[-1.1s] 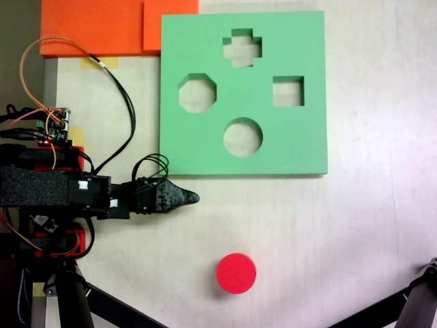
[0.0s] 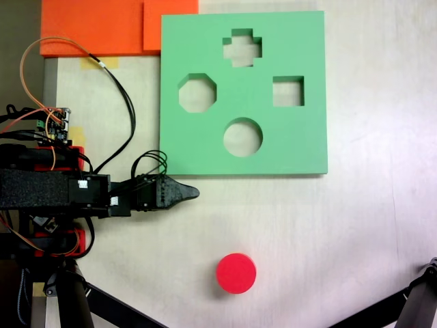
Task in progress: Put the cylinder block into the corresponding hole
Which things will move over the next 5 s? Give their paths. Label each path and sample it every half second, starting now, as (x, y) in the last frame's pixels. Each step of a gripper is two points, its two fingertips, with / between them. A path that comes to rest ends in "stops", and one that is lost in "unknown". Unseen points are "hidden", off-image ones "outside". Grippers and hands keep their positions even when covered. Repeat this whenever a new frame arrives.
red cylinder block: (236, 273) (236, 273) (236, 273) (236, 273) (237, 273) (250, 274) (272, 268) (274, 267) (281, 260) (280, 246) (272, 190)
gripper: (191, 192)/(162, 195) (200, 228)/(184, 210) (203, 256)/(194, 211) (232, 269)/(224, 222) (252, 282)/(249, 234) (265, 286)/(261, 245) (272, 275)/(268, 245) (280, 283)/(276, 246) (295, 275)/(290, 246) (292, 270)/(286, 241) (290, 187)/(278, 164)

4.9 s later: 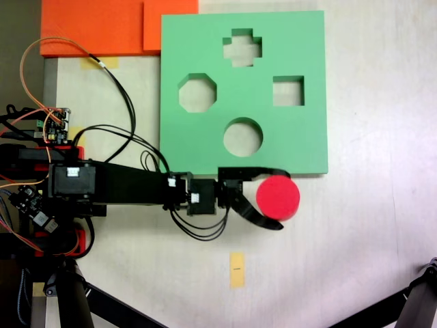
red cylinder block: (278, 198) (247, 158) (242, 147) (241, 131) stops
gripper: (296, 209)/(287, 184) (263, 155)/(248, 137) (263, 158)/(242, 142) (262, 133)/(238, 122) (261, 136)/(236, 125) (263, 152)/(234, 136) (239, 161)/(216, 142) (234, 183)/(217, 177) (209, 200)/(186, 201) (191, 199)/(163, 200) (192, 199)/(162, 200)

